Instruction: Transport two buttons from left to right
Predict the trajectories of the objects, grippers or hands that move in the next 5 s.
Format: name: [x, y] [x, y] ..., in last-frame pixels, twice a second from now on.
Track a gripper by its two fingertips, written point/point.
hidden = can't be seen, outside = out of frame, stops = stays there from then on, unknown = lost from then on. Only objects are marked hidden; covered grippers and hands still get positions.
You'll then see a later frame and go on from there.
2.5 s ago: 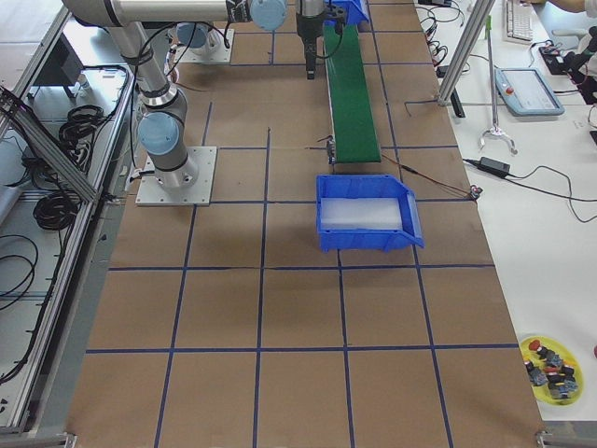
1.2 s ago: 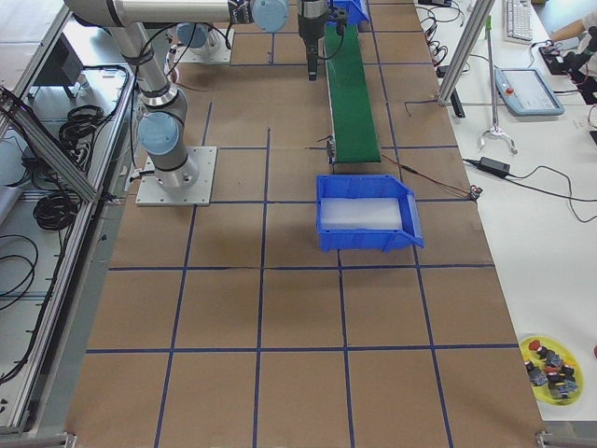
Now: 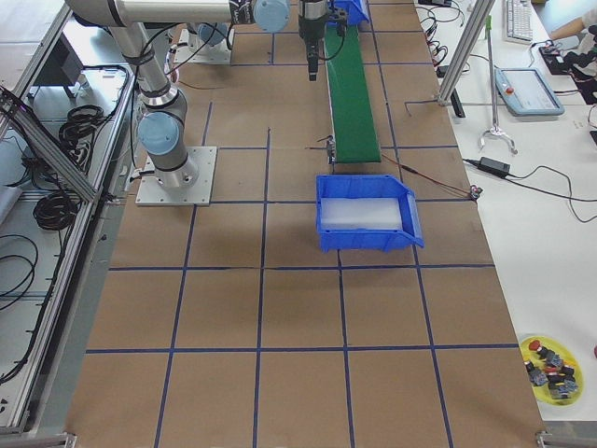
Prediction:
robot's left gripper: outside outside outside outside outside outside/[320, 0] [317, 1]/[317, 11] [313, 7]/[314, 17] [313, 10]/[314, 17] [314, 10]/[315, 15] [316, 5]/[316, 9]

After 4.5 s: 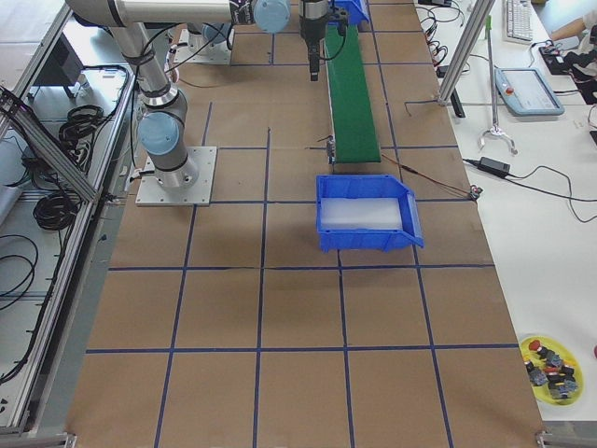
robot's left gripper: [314, 10]/[315, 15] [316, 5]/[316, 9] outside outside outside outside [343, 18]/[343, 23] [341, 30]/[341, 35] [341, 27]/[341, 36] [345, 12]/[345, 23] outside/[341, 1]

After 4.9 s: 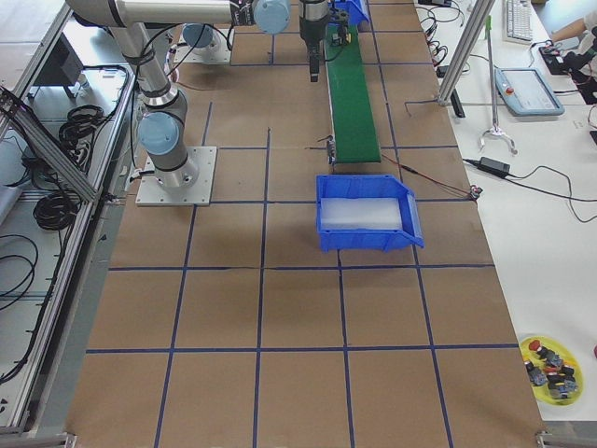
yellow-capped push button: [341, 39] [342, 42] [342, 45] [342, 48] [343, 51] [344, 54] [344, 58] [345, 61] [345, 64] [346, 67] [346, 70]
robot's left gripper: outside/[341, 3] outside outside outside outside/[333, 4] [332, 4]/[333, 14] [332, 6]/[333, 15] [333, 8]/[333, 12] outside/[334, 1] outside outside

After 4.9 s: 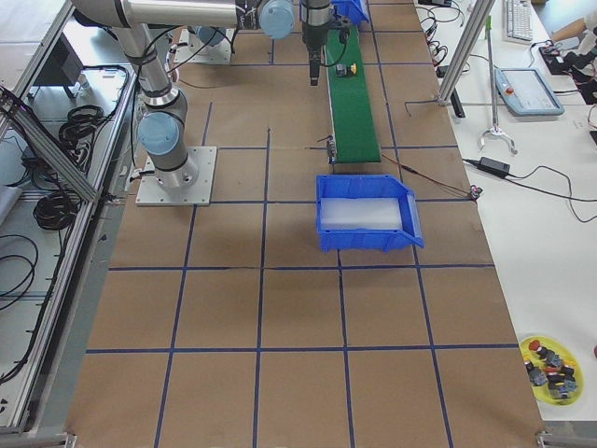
yellow-capped push button: [346, 70] [347, 74] [347, 77] [348, 80] [348, 84] [349, 87] [350, 91] [350, 95] [350, 99] [351, 103] [351, 107]
robot's left gripper: outside outside [342, 13]/[343, 18] [340, 26]/[341, 31] [340, 28]/[340, 34] [342, 20]/[344, 30] [339, 0]/[341, 11] outside outside stops

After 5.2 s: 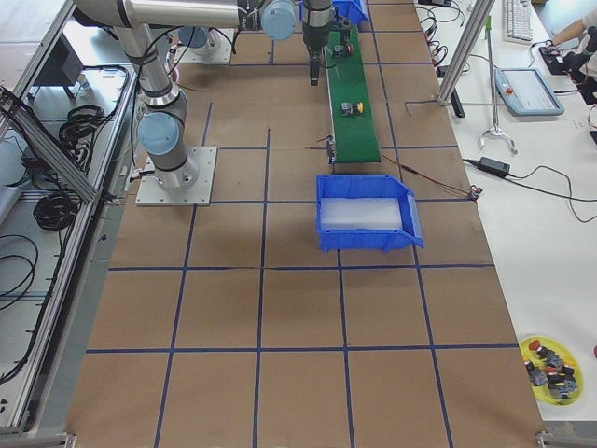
yellow-capped push button: [352, 109] [352, 113] [353, 117] [354, 122] [355, 124] [355, 122] [356, 121] [364, 142] [370, 173] [359, 201] [349, 213]
red-capped push button: [343, 50] [343, 54] hidden hidden hidden hidden hidden hidden hidden [348, 82] [349, 85]
robot's right gripper: [316, 67]/[314, 85] [321, 68]/[320, 86] [343, 79]/[343, 98] [361, 98]/[361, 116] [362, 113]/[362, 131] [355, 122]/[355, 135] [351, 122]/[351, 131] [367, 124]/[368, 134] [367, 175]/[369, 186] [355, 203]/[356, 213] [347, 210]/[347, 220]

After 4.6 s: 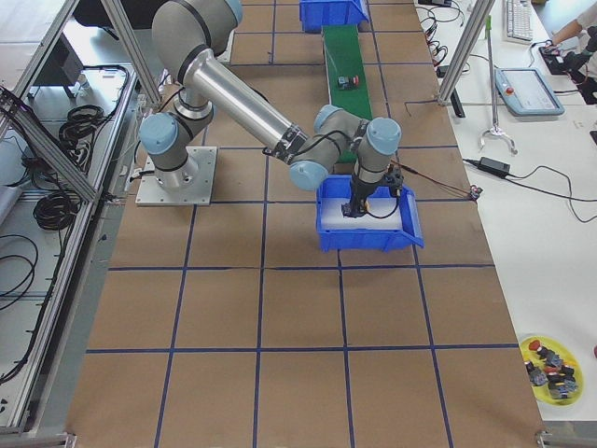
yellow-capped push button: [355, 209] [348, 214] [349, 216] stops
red-capped push button: [348, 82] [349, 86] [350, 90] [350, 94] [351, 98] [351, 101] [352, 105] [352, 109] [352, 113] [353, 117] [353, 121]
robot's right gripper: [353, 206]/[353, 217] [344, 211]/[344, 221] [349, 214]/[349, 225] [355, 204]/[355, 227] [377, 174]/[381, 197] [382, 116]/[385, 136] [373, 92]/[373, 110] [368, 91]/[369, 108] [360, 98]/[360, 116] [358, 103]/[358, 121] [354, 111]/[353, 128]

